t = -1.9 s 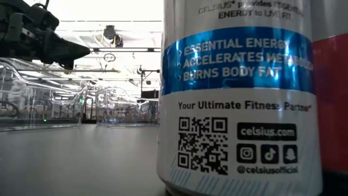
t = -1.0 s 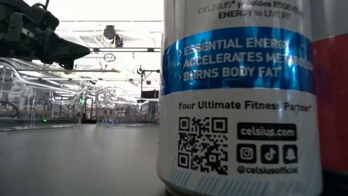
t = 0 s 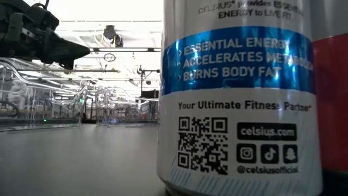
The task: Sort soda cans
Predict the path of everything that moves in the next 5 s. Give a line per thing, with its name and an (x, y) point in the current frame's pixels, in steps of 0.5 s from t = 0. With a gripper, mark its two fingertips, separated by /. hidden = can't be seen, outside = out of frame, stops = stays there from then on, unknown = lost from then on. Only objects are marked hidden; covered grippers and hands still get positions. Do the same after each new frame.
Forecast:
black robot gripper: (90, 52)/(89, 50) (90, 52)/(89, 50) (90, 52)/(89, 50) (90, 52)/(89, 50) (90, 52)/(89, 50) (90, 52)/(88, 49) (100, 45)/(98, 41) (116, 33)/(116, 29) (132, 21)/(133, 17) (150, 43)/(153, 39) (141, 60)/(146, 56)

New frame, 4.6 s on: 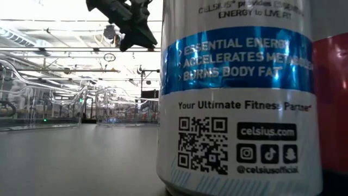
black robot gripper: (153, 48)/(157, 44) (138, 63)/(144, 59) (123, 78)/(131, 75) (124, 87)/(130, 85) (125, 97)/(130, 95) (124, 101)/(128, 99) (121, 99)/(126, 98) (120, 97)/(127, 95) (125, 99)/(132, 99) (126, 105)/(132, 104) (129, 105)/(131, 104)

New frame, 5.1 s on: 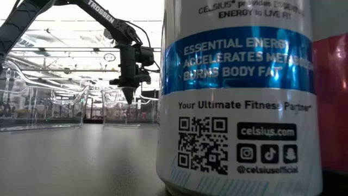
clear plastic bin: (138, 107) (147, 107) (157, 106) (162, 105) (165, 103) (170, 102) (177, 102) stops
black robot gripper: (129, 105)/(130, 104) (135, 103)/(136, 102) (140, 101)/(141, 101) (140, 99)/(142, 99) (139, 98)/(141, 97) (139, 96)/(141, 95) (145, 96)/(147, 96) (140, 95)/(149, 96) (116, 85)/(125, 86) (86, 73)/(95, 73) (57, 61)/(65, 60)

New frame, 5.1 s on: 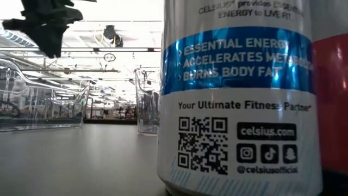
clear plastic bin: (178, 102) (178, 102) (178, 102) (178, 102) (178, 102) (178, 102) (180, 102) (184, 101) stops
clear plastic bin: (39, 100) (39, 100) (39, 100) (39, 100) (44, 100) (58, 99) (83, 100) (95, 100) stops
black robot gripper: (51, 58)/(59, 57) (60, 61)/(66, 58) (72, 69)/(78, 67) (75, 81)/(82, 78) (79, 91)/(83, 89) (99, 98)/(102, 97) (134, 100)/(136, 99) (146, 101)/(151, 99) (143, 89)/(154, 86) (143, 49)/(150, 43) (110, 42)/(115, 36)

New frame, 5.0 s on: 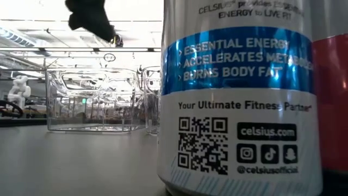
black robot gripper: (110, 42)/(115, 36) (91, 36)/(93, 26) stops

